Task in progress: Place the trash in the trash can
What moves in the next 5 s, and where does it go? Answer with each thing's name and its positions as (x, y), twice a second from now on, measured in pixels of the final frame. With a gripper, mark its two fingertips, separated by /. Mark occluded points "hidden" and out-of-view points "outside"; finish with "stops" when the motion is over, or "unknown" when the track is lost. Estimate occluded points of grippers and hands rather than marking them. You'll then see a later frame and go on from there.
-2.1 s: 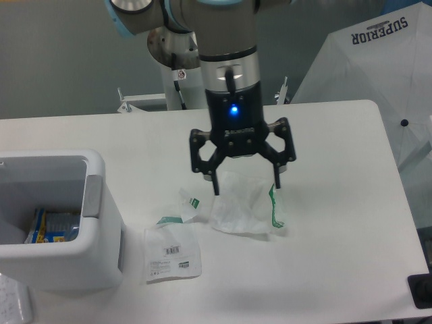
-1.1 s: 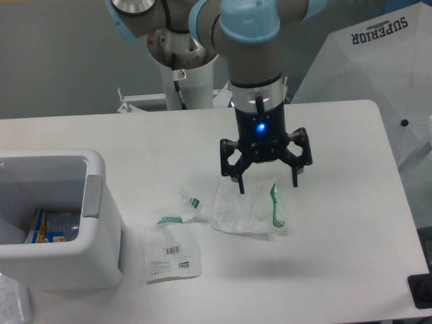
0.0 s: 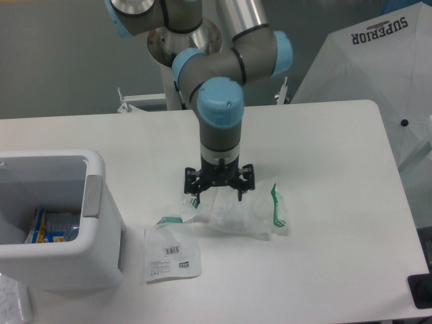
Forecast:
white barcode plastic wrapper: (174, 245) (174, 245) (174, 244) (168, 236) (178, 233) (202, 236) (226, 239) (201, 223) (98, 172) (56, 156) (45, 180)
gripper: (237, 198)/(199, 200) (215, 207)/(179, 205) (209, 205)/(181, 203) (194, 201)/(185, 200) (196, 197)/(195, 197) (229, 182)/(227, 182) (248, 163)/(246, 163) (208, 145)/(206, 144) (141, 118)/(140, 117) (98, 123)/(97, 122) (76, 145)/(75, 144)

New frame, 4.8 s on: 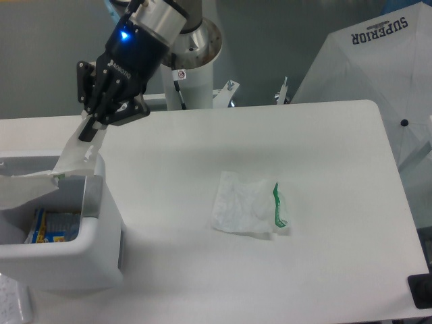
white barcode plastic wrapper: (49, 176) (39, 189) (35, 198) (30, 207) (30, 216) (41, 221) (51, 224) (59, 226) stops
gripper: (81, 140)/(79, 139) (54, 156)/(51, 154) (42, 169)/(40, 167) (23, 169)/(20, 166) (24, 185)/(21, 182) (35, 196)/(25, 185) (42, 193)/(12, 164) (155, 195)/(112, 171) (288, 186)/(246, 185) (303, 191)/(266, 195) (298, 190)/(264, 187)

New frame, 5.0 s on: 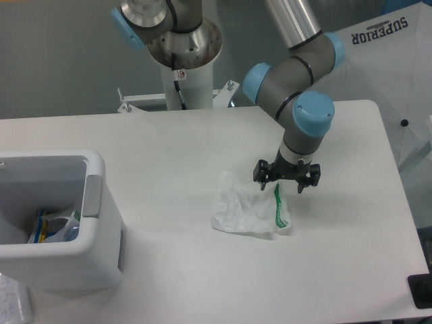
crumpled green-striped plastic bag: (248, 207) (248, 207) (264, 223) (290, 232) (246, 220) (140, 192) (45, 173) (39, 185) (42, 193) (52, 211) (49, 222)
gripper: (298, 190)/(264, 187) (288, 194)/(264, 191) (276, 197)/(276, 197) (297, 196)/(297, 196) (274, 169)/(274, 169) (156, 159)/(156, 159) (83, 147)/(83, 147) (69, 159)/(69, 159) (79, 168)/(79, 168) (72, 174)/(65, 167) (79, 176)/(39, 153)

